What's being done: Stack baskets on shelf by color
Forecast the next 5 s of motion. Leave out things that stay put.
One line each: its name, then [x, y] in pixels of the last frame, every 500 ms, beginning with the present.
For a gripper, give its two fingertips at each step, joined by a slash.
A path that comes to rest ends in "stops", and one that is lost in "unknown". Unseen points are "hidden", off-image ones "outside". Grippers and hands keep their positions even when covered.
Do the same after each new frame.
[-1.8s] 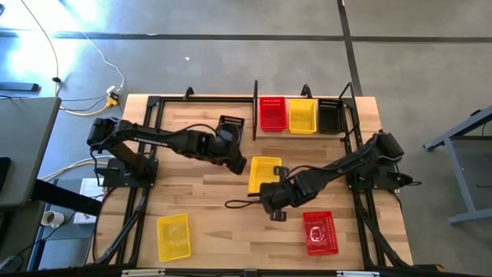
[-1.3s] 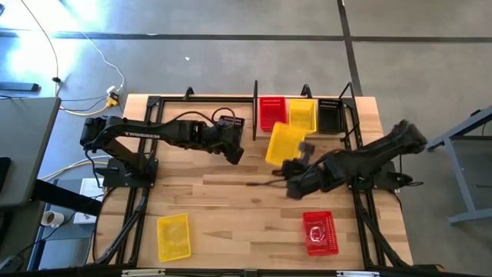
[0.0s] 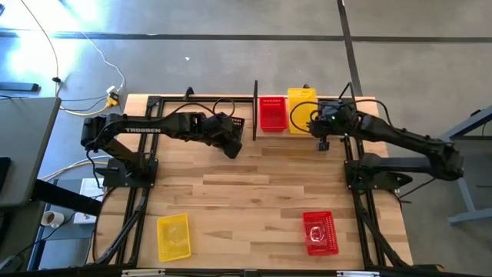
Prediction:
robot's left gripper: [231, 138]/[236, 142] [231, 138]/[236, 142] [231, 138]/[236, 142] [231, 138]/[236, 142] [231, 141]/[236, 145] [232, 142]/[236, 146] [232, 146]/[236, 151] [232, 150]/[236, 155] stops
robot's right gripper: [307, 125]/[307, 125] [307, 127]/[307, 127] [309, 126]/[309, 126] [309, 128]/[309, 124] [316, 132]/[316, 127] [314, 168]/[315, 164] [318, 203]/[319, 198] [321, 236]/[321, 231] [324, 256]/[323, 250] [327, 260]/[326, 254] [325, 255]/[325, 254]

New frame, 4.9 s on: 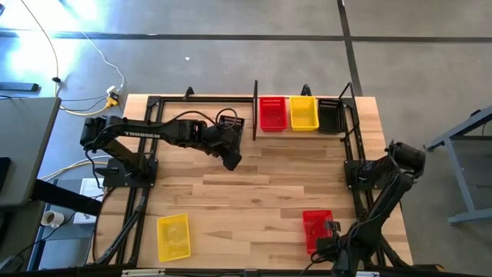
red plastic basket: [319, 232] [306, 202] [293, 172] [281, 142] [280, 126] [279, 110] [276, 104] [273, 109] stops
robot's left gripper: [232, 151]/[237, 155] [225, 150]/[229, 155] [224, 143]/[228, 148] [222, 133]/[226, 138] [220, 129]/[224, 133] [220, 128]/[224, 132] [220, 129]/[224, 133] [220, 129]/[224, 133] [220, 129]/[224, 133] [219, 135]/[224, 139] [210, 162]/[214, 167]
robot's right gripper: [326, 256]/[325, 253] [316, 249]/[316, 248] [295, 214]/[295, 214] [284, 162]/[284, 162] [289, 116]/[289, 116] [286, 108]/[286, 108] [280, 119]/[280, 119] [278, 124]/[278, 124] [277, 122]/[277, 122] [278, 124]/[278, 118] [280, 122]/[281, 116]

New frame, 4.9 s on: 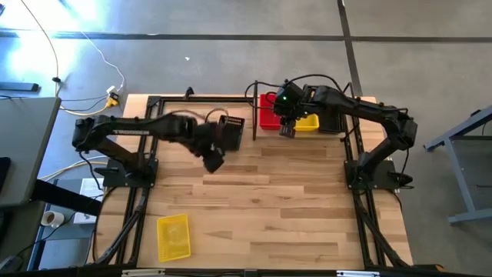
yellow plastic basket: [174, 238] [174, 238] [174, 238] [174, 238] [174, 239] [178, 239] [201, 217] [223, 195] [237, 178] [243, 172] [243, 170]
robot's left gripper: [212, 154]/[216, 159] [190, 189]/[194, 195] [169, 215]/[174, 219] [157, 226]/[164, 229] [154, 230]/[161, 233] [164, 232]/[165, 232] [187, 214]/[188, 214] [210, 187]/[210, 187] [229, 170]/[229, 170] [231, 165]/[232, 165] [232, 165]/[232, 165]
robot's right gripper: [279, 121]/[281, 114] [276, 133]/[278, 126] [271, 155]/[273, 148] [271, 173]/[273, 166] [273, 181]/[274, 173] [273, 183]/[274, 176] [268, 196]/[268, 188] [260, 205]/[256, 196] [256, 195]/[253, 187] [251, 198]/[248, 190] [249, 193]/[247, 186]

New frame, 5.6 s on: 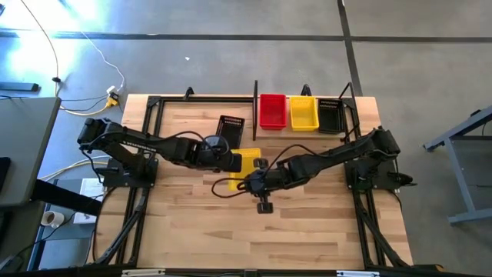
yellow plastic basket: [244, 169] [257, 174] [276, 160] [298, 123] [305, 107] [305, 106] [304, 107] [303, 108] stops
robot's left gripper: [232, 164]/[234, 164] [231, 164]/[236, 165] [231, 157]/[236, 159] [230, 150]/[235, 153] [229, 143]/[234, 146] [229, 141]/[234, 145] [229, 141]/[234, 144] [229, 140]/[234, 144] [229, 140]/[234, 144] [229, 140]/[233, 144] [215, 132]/[220, 135]
robot's right gripper: [249, 190]/[249, 190] [258, 194]/[258, 194] [276, 180]/[276, 180] [299, 138]/[299, 138] [307, 125]/[307, 125] [308, 122]/[308, 122] [309, 122]/[309, 122] [308, 121]/[308, 121] [308, 122]/[308, 120] [309, 122]/[310, 117] [304, 128]/[305, 123]

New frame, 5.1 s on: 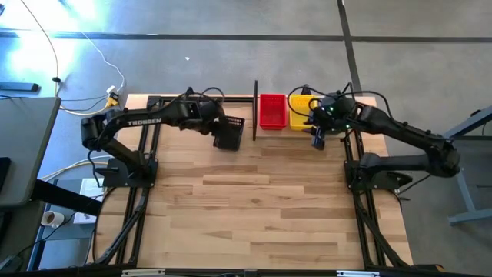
black plastic basket: [229, 132] [229, 132] [228, 132] [230, 135] [227, 147] [227, 152] [226, 156] [227, 160] [233, 159] [244, 153] [248, 151]
robot's left gripper: [213, 129]/[218, 131] [212, 130]/[218, 132] [215, 133]/[219, 134] [220, 134]/[220, 134] [218, 147]/[218, 147] [217, 172]/[217, 172] [215, 164]/[215, 164] [215, 158]/[215, 158] [223, 157]/[223, 157] [232, 154]/[232, 154] [235, 152]/[236, 152]
robot's right gripper: [302, 130]/[303, 125] [294, 134]/[295, 129] [290, 136]/[291, 130] [286, 145]/[286, 139] [280, 157]/[279, 151] [274, 177]/[273, 170] [260, 192]/[258, 185] [242, 199]/[240, 192] [237, 192]/[235, 185] [240, 180]/[239, 174] [244, 174]/[244, 173]

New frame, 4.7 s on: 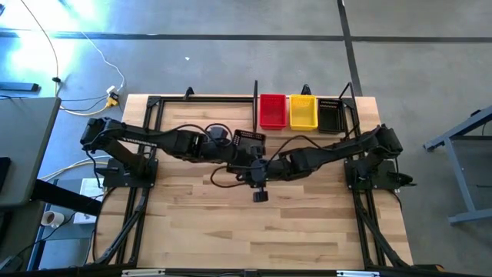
black plastic basket: [248, 152] [248, 151] [251, 157] [265, 139] [278, 120] [292, 101] [315, 84] [331, 96] [333, 105] stops
robot's left gripper: [236, 153]/[236, 153] [235, 152]/[236, 152] [232, 144]/[238, 146] [231, 129]/[237, 131] [231, 124]/[236, 126] stops
robot's right gripper: [243, 177]/[242, 171] [245, 174]/[245, 173] [252, 174]/[252, 174] [265, 157]/[265, 157] [279, 133]/[279, 133] [288, 119]/[288, 119] [310, 101]/[310, 101] [325, 115]/[325, 115] [331, 124]/[331, 124] stops

